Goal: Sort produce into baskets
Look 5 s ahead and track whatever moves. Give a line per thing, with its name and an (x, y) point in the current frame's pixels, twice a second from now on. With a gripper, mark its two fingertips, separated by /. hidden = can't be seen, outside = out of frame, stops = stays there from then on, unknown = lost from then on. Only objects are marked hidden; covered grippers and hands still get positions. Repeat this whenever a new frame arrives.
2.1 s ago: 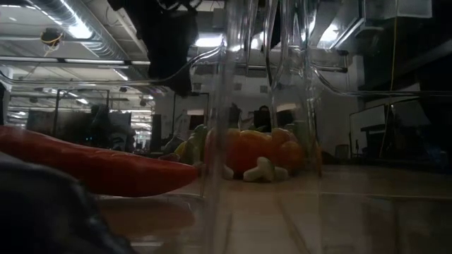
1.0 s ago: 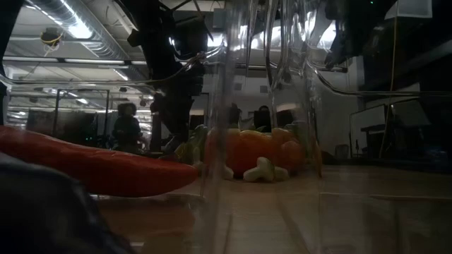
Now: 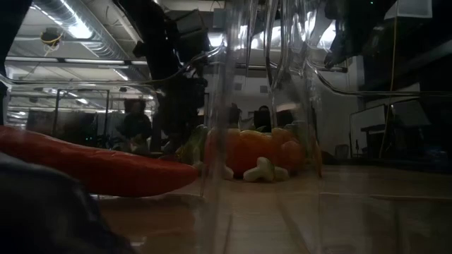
yellow lemon: (186, 152) (188, 152) (197, 116) (237, 80) (283, 47) (330, 14) hidden hidden hidden hidden hidden
left gripper: (174, 155)/(198, 150) (176, 155)/(200, 151) (191, 120)/(207, 115) (230, 91)/(245, 80) (275, 65)/(292, 49) (320, 39)/(338, 17) (276, 50)/(290, 31) (209, 69)/(219, 56) (199, 63)/(218, 51) (189, 57)/(218, 45) (183, 53)/(216, 44)
right gripper: (328, 68)/(338, 62) (328, 68)/(338, 62) (328, 68)/(338, 62) (328, 68)/(338, 62) (328, 68)/(338, 62) (328, 68)/(338, 62) (327, 68)/(337, 62) (327, 68)/(337, 62) (321, 78)/(331, 74) (314, 88)/(325, 86) (309, 102)/(320, 101)

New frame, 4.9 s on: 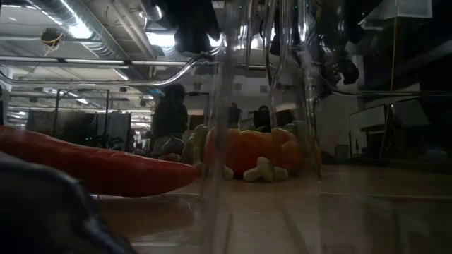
yellow lemon: hidden hidden hidden hidden hidden (339, 159) (358, 162) (367, 162) (375, 162) stops
left gripper: (181, 52)/(218, 40) (194, 55)/(212, 59) (199, 56)/(210, 66) stops
right gripper: (309, 95)/(321, 95) (305, 128)/(317, 126) (304, 142)/(316, 140) (304, 144)/(316, 142) (303, 147)/(315, 144) (302, 147)/(314, 144) (306, 140)/(319, 136) (314, 129)/(327, 124) (321, 119)/(335, 113) (331, 128)/(352, 125) (343, 142)/(370, 143)

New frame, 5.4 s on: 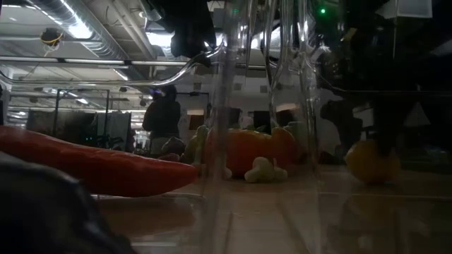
yellow lemon: (372, 162) (366, 116) (360, 70) (392, 28) (445, 6) hidden hidden hidden hidden hidden hidden
left gripper: (199, 56)/(210, 66) (199, 56)/(210, 66) (199, 56)/(210, 66) (199, 56)/(210, 66) (199, 56)/(210, 66) (199, 56)/(210, 66) (199, 56)/(210, 66) (199, 56)/(210, 66) (199, 56)/(210, 66) (194, 58)/(211, 63) (171, 64)/(218, 48)
right gripper: (352, 154)/(385, 157) (344, 108)/(375, 107) (337, 63)/(366, 57) (369, 25)/(396, 17) (425, 8)/(451, 1) outside outside outside outside outside outside

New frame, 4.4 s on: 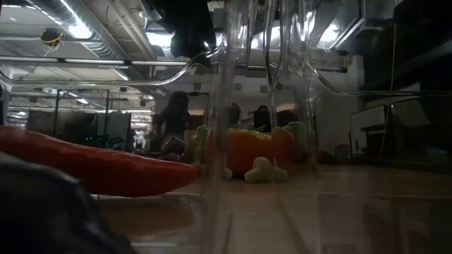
left gripper: (199, 56)/(210, 66) (175, 62)/(217, 51) (166, 64)/(220, 45) (166, 64)/(220, 44) (166, 64)/(220, 44) (166, 64)/(220, 45) (164, 67)/(214, 51) (156, 86)/(188, 83) (156, 128)/(177, 126) (157, 156)/(172, 154) (159, 161)/(177, 159)
right gripper: outside outside outside outside (355, 42)/(403, 39) (345, 48)/(381, 39) (328, 76)/(343, 79) (318, 84)/(331, 83) (314, 89)/(325, 87) (311, 92)/(321, 90) (311, 92)/(321, 90)

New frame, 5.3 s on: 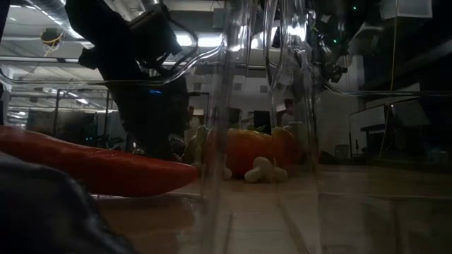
left gripper: (160, 161)/(177, 159) (172, 141)/(184, 137) (170, 140)/(182, 138) (161, 146)/(180, 144) (156, 150)/(178, 147) stops
right gripper: (311, 92)/(321, 90) (311, 92)/(323, 90) (304, 101)/(319, 97) (298, 115)/(315, 114) (295, 121)/(314, 121) (295, 121)/(314, 121) (298, 131)/(316, 131) (300, 144)/(317, 146) (300, 150)/(317, 151) (303, 147)/(317, 148) (303, 130)/(316, 129)

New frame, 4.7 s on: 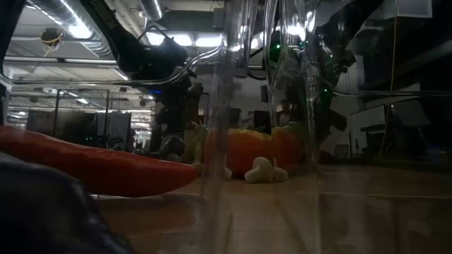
red strawberry: hidden hidden (326, 97) (400, 77) (415, 51) hidden hidden (412, 176) (388, 179) hidden hidden
left gripper: (154, 150)/(178, 147) (154, 150)/(178, 147) (154, 150)/(178, 147) (154, 150)/(178, 147) (154, 150)/(178, 147) (154, 150)/(178, 147) (154, 150)/(178, 147) (154, 150)/(178, 147) (154, 149)/(179, 145) (158, 153)/(179, 148) (163, 159)/(179, 153)
right gripper: (304, 145)/(317, 146) (302, 120)/(315, 117) (318, 95)/(338, 90) (388, 75)/(415, 75) (399, 47)/(431, 48) outside outside outside outside outside outside

